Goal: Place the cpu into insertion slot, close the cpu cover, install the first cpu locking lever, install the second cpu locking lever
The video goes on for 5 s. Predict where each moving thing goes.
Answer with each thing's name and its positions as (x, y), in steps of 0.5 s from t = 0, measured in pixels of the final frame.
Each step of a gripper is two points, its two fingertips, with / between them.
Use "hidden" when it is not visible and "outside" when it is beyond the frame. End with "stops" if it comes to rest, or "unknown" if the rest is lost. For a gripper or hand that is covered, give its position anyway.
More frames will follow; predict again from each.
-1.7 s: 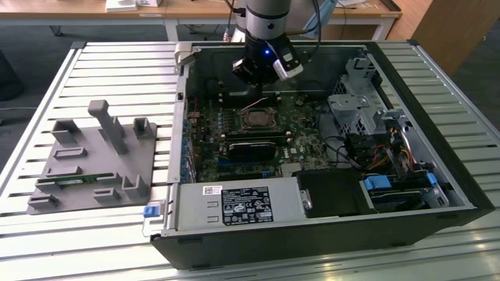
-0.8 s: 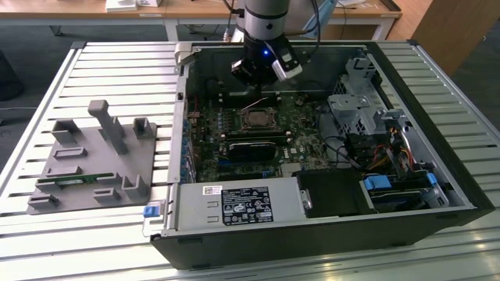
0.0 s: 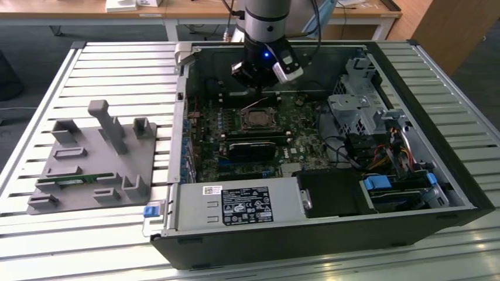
gripper: (257, 102)/(256, 102) (257, 103)/(257, 103) (257, 101)/(257, 101) (257, 102)/(257, 102) (258, 103)/(258, 103) (259, 103)/(258, 103) (259, 104)/(259, 104) (260, 106)/(260, 106) (261, 107)/(261, 107) stops

